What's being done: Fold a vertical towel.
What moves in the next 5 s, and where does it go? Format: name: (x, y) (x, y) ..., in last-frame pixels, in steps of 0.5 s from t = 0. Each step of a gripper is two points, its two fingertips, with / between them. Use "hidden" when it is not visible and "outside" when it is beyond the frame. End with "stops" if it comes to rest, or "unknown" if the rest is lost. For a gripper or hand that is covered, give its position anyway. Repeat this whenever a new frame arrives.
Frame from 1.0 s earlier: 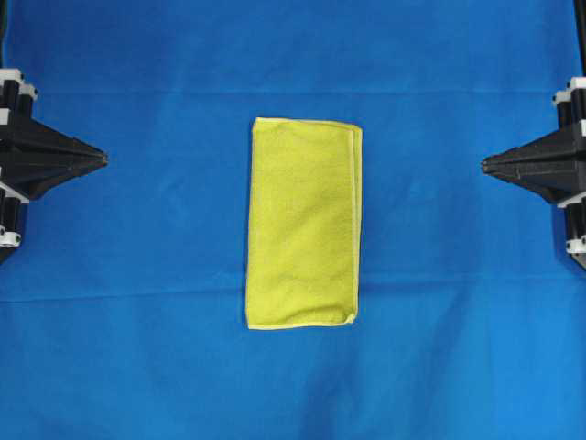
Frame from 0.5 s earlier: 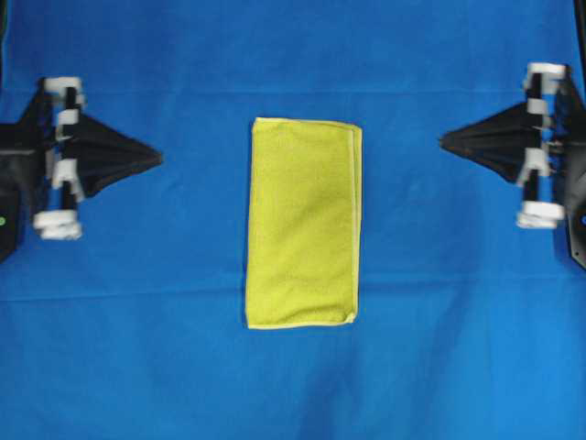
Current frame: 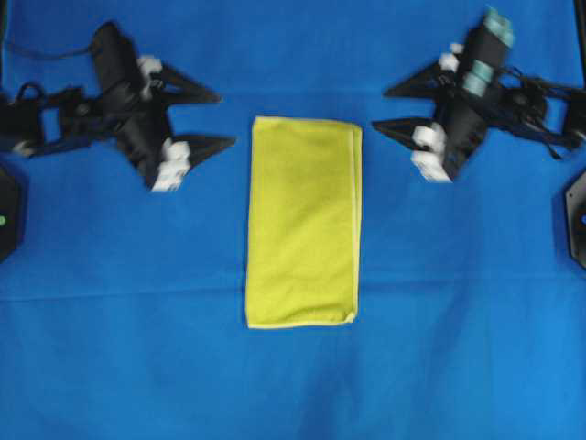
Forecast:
yellow towel: (303, 224) (303, 224) (305, 220) (305, 220) (304, 188) (307, 180) (307, 202) (307, 222) (307, 229) stops
robot's left gripper: (219, 93)/(236, 145) (255, 99)/(275, 142) (265, 112)/(274, 131) (269, 119)/(272, 126) (272, 82)/(276, 88) (274, 81)/(277, 88) (275, 121)/(277, 130) (266, 211)/(267, 220) (267, 256)/(268, 264) (270, 253)/(271, 278) (257, 266)/(253, 313)
robot's right gripper: (368, 137)/(386, 85) (341, 143)/(360, 101) (341, 137)/(351, 115) (342, 134)/(348, 119) (348, 103)/(356, 89) (346, 88)/(354, 73) (353, 123)/(359, 106) (353, 210)/(355, 192) (348, 251)/(350, 233) (345, 267)/(349, 228) (353, 312)/(350, 260)

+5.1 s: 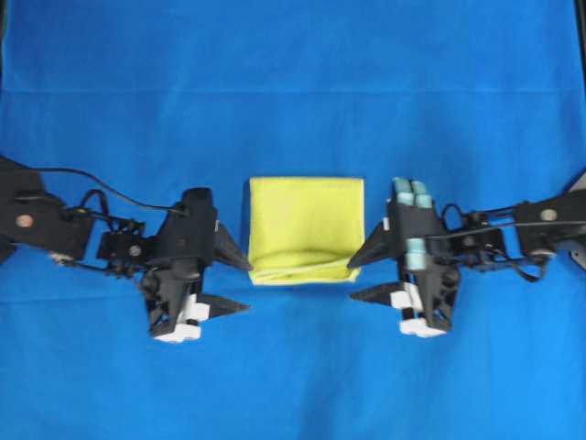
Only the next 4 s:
robot's left gripper: (253, 263)/(249, 311) (207, 216)/(197, 272) (96, 147)/(86, 208) (61, 144)/(56, 201) stops
robot's right gripper: (352, 312)/(348, 257) (393, 284)/(381, 218) (500, 226)/(488, 154) (523, 209)/(519, 147) stops

